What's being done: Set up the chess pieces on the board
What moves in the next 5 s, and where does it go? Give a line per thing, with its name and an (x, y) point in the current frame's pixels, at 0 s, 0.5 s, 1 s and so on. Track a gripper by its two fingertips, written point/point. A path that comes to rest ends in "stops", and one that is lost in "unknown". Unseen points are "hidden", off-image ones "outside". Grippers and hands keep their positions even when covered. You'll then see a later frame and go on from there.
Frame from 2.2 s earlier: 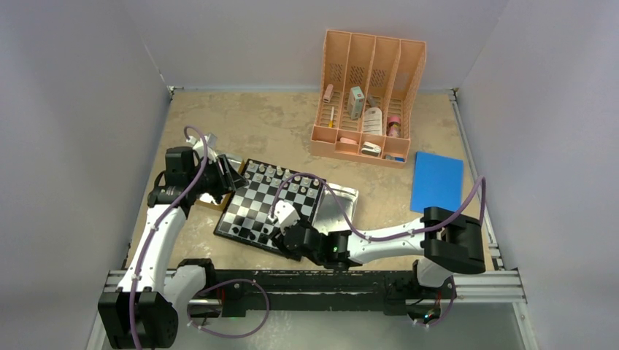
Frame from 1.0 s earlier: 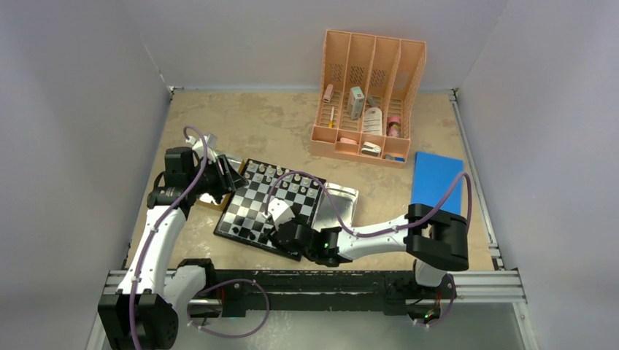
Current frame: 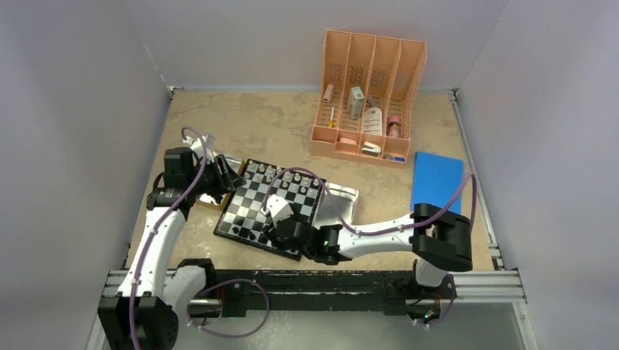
black chess piece: hidden hidden (213, 193) (213, 193) (213, 193) (213, 193) (213, 193) (213, 193) hidden hidden (224, 156)
robot's left gripper: (236, 183)/(245, 181) (222, 173)/(230, 170) (225, 160)/(231, 158) (227, 157)/(233, 155) (217, 155)/(224, 153) (210, 177)/(217, 174) (210, 184)/(218, 179) (209, 190)/(218, 184) (210, 197)/(218, 191) (214, 195)/(218, 192) (213, 172)/(217, 169)
robot's right gripper: (273, 233)/(286, 220) (272, 217)/(298, 197) (279, 212)/(304, 191) (284, 198)/(313, 179) (290, 197)/(319, 181) (278, 185)/(306, 169) (273, 192)/(301, 176) (274, 189)/(302, 173) (282, 188)/(310, 173) stops

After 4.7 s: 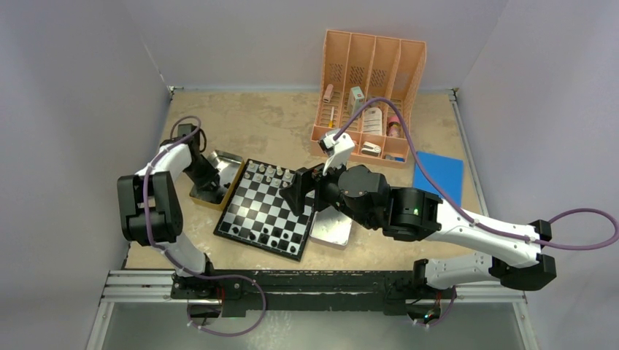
black chess piece: hidden (224, 156) (262, 157) (268, 164) (270, 165) (270, 166) (270, 166) hidden hidden hidden hidden
robot's left gripper: (214, 190)/(218, 186) (220, 158)/(224, 155) (262, 161)/(265, 162) (268, 167)/(270, 170) (269, 168)/(272, 172) (270, 167)/(273, 170) (270, 166)/(273, 170) (252, 159)/(266, 165) (227, 145)/(244, 136) (218, 155)/(233, 141) (200, 147)/(215, 132)
robot's right gripper: (281, 189)/(309, 176) (288, 159)/(316, 152) (297, 126)/(310, 124) (278, 147)/(288, 146) (271, 158)/(280, 157) (269, 164)/(274, 163) (270, 162)/(271, 162) (273, 156)/(275, 155) (252, 180)/(253, 179) (239, 216)/(240, 214) (237, 222)/(239, 220)

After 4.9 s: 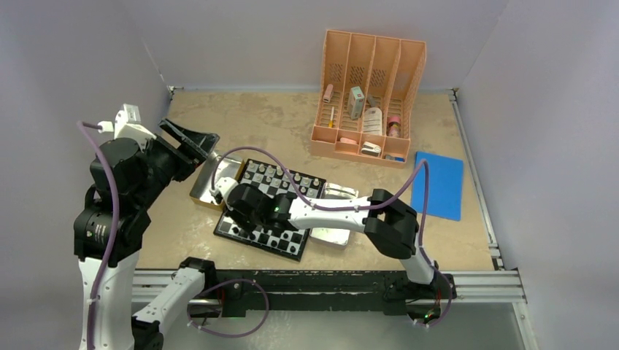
robot's left gripper: (202, 149)/(217, 134) (198, 145)/(214, 131) (199, 145)/(214, 131) (199, 145)/(214, 131) (199, 143)/(214, 130) (199, 142)/(215, 128) (200, 140)/(216, 127) (200, 139)/(217, 126) (202, 140)/(219, 127) (215, 140)/(232, 129) (205, 163)/(208, 158)
robot's right gripper: (239, 222)/(240, 220) (236, 226)/(238, 224) (238, 227)/(239, 226) (242, 230)/(244, 228) (242, 231)/(243, 230) (242, 232)/(244, 230) (241, 232)/(242, 229) (244, 232)/(246, 229) (239, 231)/(243, 226) (244, 211)/(252, 203) (261, 203)/(269, 195)

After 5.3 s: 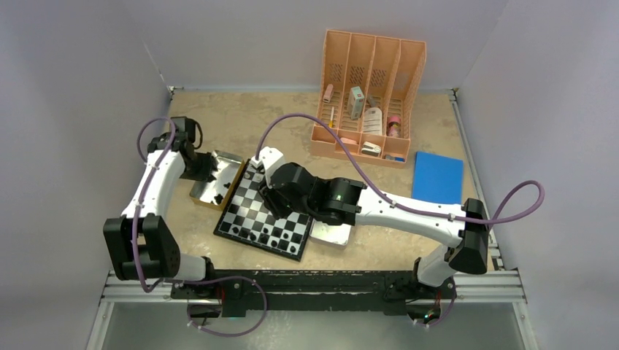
robot's left gripper: (214, 178)/(215, 171) (213, 185)/(213, 178) (219, 184)/(219, 178) (221, 185)/(221, 178) (223, 188)/(224, 181) (222, 186)/(222, 184) (219, 181)/(220, 180) (216, 167)/(216, 165) (219, 179)/(221, 173) (223, 188)/(226, 181) (225, 189)/(226, 184)

